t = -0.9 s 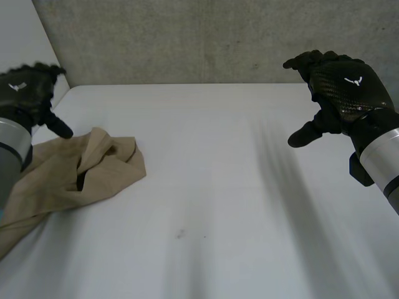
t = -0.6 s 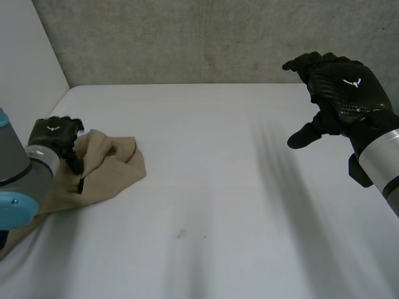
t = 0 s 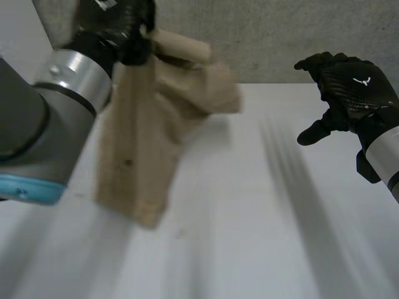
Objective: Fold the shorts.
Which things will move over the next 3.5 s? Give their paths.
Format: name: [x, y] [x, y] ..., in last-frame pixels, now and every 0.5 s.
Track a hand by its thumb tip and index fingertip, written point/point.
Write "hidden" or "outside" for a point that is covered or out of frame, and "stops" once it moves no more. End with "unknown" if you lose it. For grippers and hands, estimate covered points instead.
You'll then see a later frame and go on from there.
khaki shorts: [156, 118] [209, 169] [209, 169] [207, 168] [201, 152] [212, 164] [223, 111] [171, 121]
left black-gloved robot hand: [146, 55]/[150, 30] [170, 168]/[186, 105] [120, 189]/[128, 141] [135, 167]/[137, 158] [131, 114]/[134, 102] [148, 106]/[153, 95] [123, 56]/[128, 44] outside
right black-gloved robot hand: [300, 141]/[295, 68] [296, 153]/[287, 87] [249, 186]/[235, 131] [238, 181]/[229, 164] [273, 188]/[247, 151] [266, 168]/[259, 130] [307, 61]/[302, 40] [337, 31]/[346, 9]

